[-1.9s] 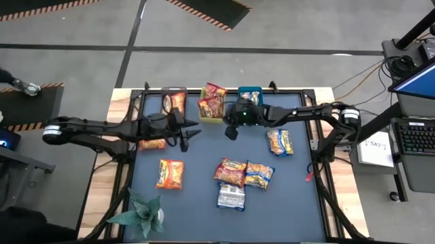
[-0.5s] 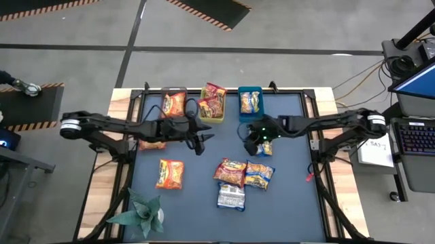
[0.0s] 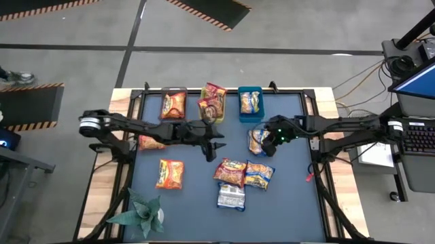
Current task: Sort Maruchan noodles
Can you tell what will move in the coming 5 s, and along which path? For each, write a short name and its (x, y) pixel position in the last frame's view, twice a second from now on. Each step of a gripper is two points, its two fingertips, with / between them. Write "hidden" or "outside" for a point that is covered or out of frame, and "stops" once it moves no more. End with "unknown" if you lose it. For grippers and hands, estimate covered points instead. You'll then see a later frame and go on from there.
blue and yellow noodle packet: (259, 142) (260, 142) (260, 143) (260, 143) (258, 143) (258, 143) (257, 142) (257, 141) (256, 141) (252, 137) (247, 118)
robot's left gripper: (225, 137)/(226, 144) (243, 141)/(244, 148) (254, 143)/(254, 149) (251, 146)/(252, 150) (248, 147)/(249, 150) (248, 147)/(249, 150) (248, 147)/(249, 150) (248, 147)/(249, 150) (248, 146)/(249, 149) (244, 141)/(244, 144) (229, 132)/(229, 135)
robot's right gripper: (262, 142)/(262, 142) (274, 143)/(274, 143) (272, 140)/(275, 138) (266, 143)/(273, 140) (262, 141)/(268, 139) (263, 141)/(268, 139) (259, 140)/(264, 138) (258, 140)/(261, 138) (257, 140)/(259, 139) (255, 136)/(255, 135) (247, 118)/(248, 117)

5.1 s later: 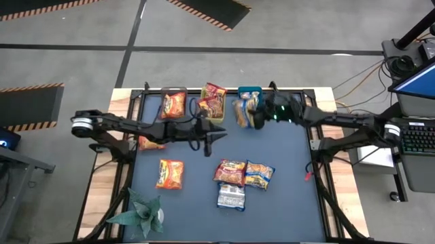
blue and yellow noodle packet: (246, 113) (249, 99) (249, 100) (248, 101) (248, 102) stops
robot's left gripper: (226, 131)/(226, 134) (220, 131)/(221, 134) (220, 129)/(220, 132) (219, 129)/(220, 132) (219, 129)/(220, 132) (219, 129)/(220, 132) (219, 129)/(220, 132) (219, 130)/(220, 132) (181, 135)/(184, 137) (164, 139)/(167, 141) (162, 140)/(165, 142)
robot's right gripper: (248, 110)/(250, 109) (250, 96)/(251, 95) (250, 98)/(253, 97) (254, 93)/(259, 91) (253, 96)/(254, 95) (253, 98)/(253, 98) (244, 100)/(244, 100) (245, 102)/(245, 102) (249, 103)/(249, 103) stops

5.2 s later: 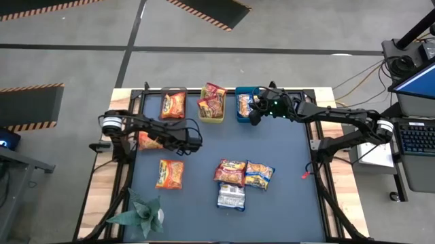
orange noodle packet: (152, 140) (154, 140) (157, 141) (192, 142) (228, 142) (227, 142) (226, 142) stops
robot's left gripper: (162, 140)/(166, 142) (162, 139)/(167, 142) (171, 144)/(171, 144) (223, 145)/(223, 145) (219, 145)/(221, 150) (216, 147)/(216, 152) (216, 147)/(216, 147) (212, 149)/(212, 149) (213, 149)/(213, 149) (214, 148)/(214, 148) (213, 138)/(214, 142)
robot's right gripper: (249, 105)/(249, 105) (249, 105)/(249, 105) (249, 106)/(249, 106) (250, 112)/(250, 112) (245, 126)/(245, 126) (248, 139)/(249, 137) (241, 139)/(246, 136) (230, 140)/(236, 136) (225, 142)/(228, 138) stops

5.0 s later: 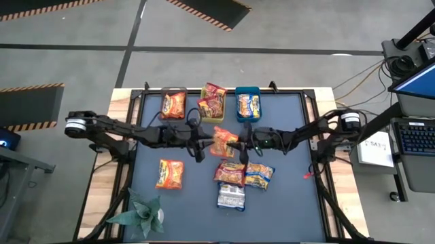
orange noodle packet: (224, 142) (224, 145) (224, 146) (223, 146) (197, 114) (177, 92) (177, 95) (178, 99) (177, 101) stops
robot's left gripper: (213, 138)/(214, 142) (215, 136)/(218, 148) (221, 139)/(223, 149) (222, 142)/(223, 146) (213, 123)/(214, 128) (169, 89)/(173, 90) (175, 94)/(179, 95) (183, 95)/(188, 97) (183, 103)/(191, 108) (192, 117)/(198, 125) (215, 152)/(216, 163)
robot's right gripper: (227, 143)/(227, 141) (227, 146)/(227, 143) (227, 147)/(227, 144) (226, 148)/(227, 140) (238, 137)/(240, 126) (239, 136)/(241, 126) (236, 139)/(238, 129) (236, 139)/(238, 129) (236, 139)/(238, 129) (236, 139)/(238, 129) (237, 148)/(238, 139)

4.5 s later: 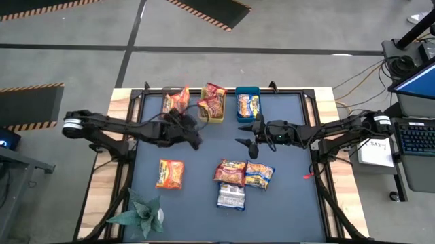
red noodle packet: (230, 172) (230, 172) (230, 172) (230, 171) (229, 163) (221, 150) (224, 149) (224, 148) (224, 148) (222, 144) (222, 126)
robot's left gripper: (192, 117)/(198, 125) (215, 152)/(216, 163) (228, 164)/(227, 174) (232, 173)/(231, 176) (229, 167)/(229, 167) (219, 151)/(219, 151) (214, 156)/(214, 156) (215, 159)/(215, 159) (216, 159)/(216, 159) (217, 155)/(217, 155) (216, 142)/(216, 142)
robot's right gripper: (236, 139)/(238, 129) (237, 148)/(238, 139) (244, 166)/(244, 158) (243, 178)/(243, 170) (241, 176)/(240, 168) (240, 164)/(241, 156) (238, 150)/(242, 145) (229, 146)/(235, 141) (225, 148)/(228, 144) (226, 143)/(227, 140) (225, 126)/(227, 122)

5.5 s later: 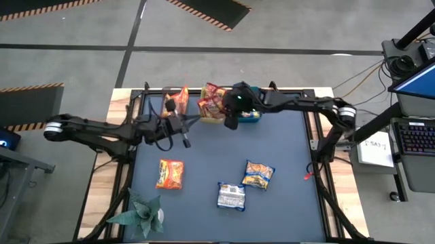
red noodle packet: (219, 104) (210, 102) (211, 106) stops
blue and yellow noodle packet: (258, 175) (258, 175) (258, 175) (258, 175) (258, 175) (258, 175) (258, 175) (258, 175) (258, 175) (254, 170) (247, 163)
robot's left gripper: (201, 116)/(201, 116) (192, 114)/(192, 114) stops
robot's right gripper: (221, 111)/(222, 106) (218, 111)/(218, 106) (214, 112)/(213, 105) (209, 108)/(209, 103) (203, 112)/(203, 110) (201, 111)/(201, 109) (209, 103)/(210, 99) (229, 124)/(229, 120) (239, 157)/(239, 154) (257, 179)/(257, 176) (239, 151)/(239, 148)

